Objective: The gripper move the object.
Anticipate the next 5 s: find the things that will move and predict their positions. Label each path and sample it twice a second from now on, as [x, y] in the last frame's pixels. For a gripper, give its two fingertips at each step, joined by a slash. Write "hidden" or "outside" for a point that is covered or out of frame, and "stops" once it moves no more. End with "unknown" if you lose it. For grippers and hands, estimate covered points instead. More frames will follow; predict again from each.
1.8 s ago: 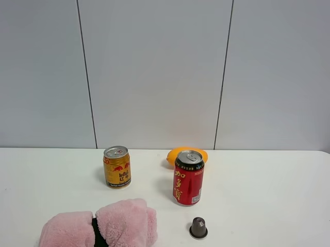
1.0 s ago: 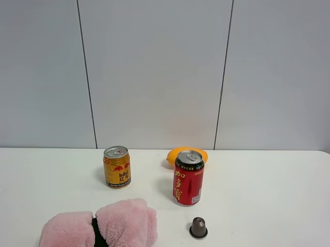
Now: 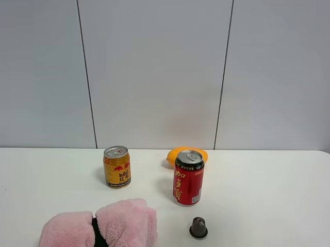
black robot gripper: outside outside [308, 58]/[309, 56] [231, 92]/[232, 90] [153, 126]/[155, 124] [107, 148]/[108, 146] [86, 176]/[87, 174] [77, 202]/[79, 199] [76, 222]/[81, 211] [79, 244]/[87, 222] [87, 246]/[96, 221]

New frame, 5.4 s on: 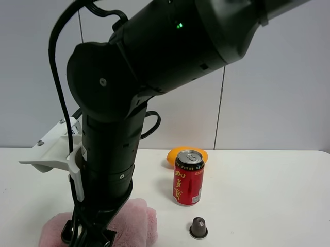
rolled pink towel with black band: [99, 229] [99, 229] [99, 230] [98, 230] [98, 231] [97, 229] [85, 192] [129, 150] [182, 105] [225, 90] [250, 80]
black robot gripper: [90, 246]/[100, 226] [92, 246]/[102, 229] [96, 246]/[103, 231] [99, 246]/[105, 234] [101, 246]/[105, 237] [100, 246]/[104, 237] [87, 215]/[94, 197] [119, 164]/[136, 152] [159, 110]/[187, 103] [195, 93]/[226, 88] [221, 82]/[251, 78]

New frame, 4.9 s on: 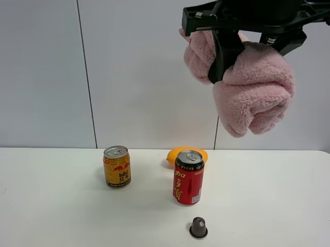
rolled pink towel with black band: [243, 80] [273, 81] [292, 130] [288, 170] [270, 181] [265, 181] [262, 182] [259, 184] [256, 186] [253, 188] [250, 190]
black robot gripper: [213, 82]/[244, 78] [244, 84]/[273, 81] [267, 130]/[293, 127] [267, 168]/[289, 167] [251, 179]/[271, 179] [247, 178]/[266, 179] [245, 179]/[263, 180] [242, 182]/[261, 183] [240, 184]/[258, 185] [237, 185]/[255, 187] [233, 187]/[266, 188]

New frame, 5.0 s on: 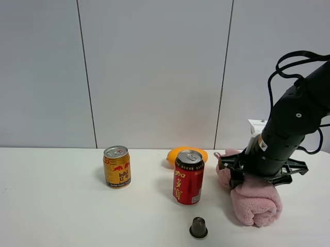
black robot gripper: [233, 187]/[266, 188] [235, 173]/[280, 176] [252, 134]/[300, 141] [284, 83]/[329, 90] [318, 51]/[329, 59] outside outside outside outside outside outside

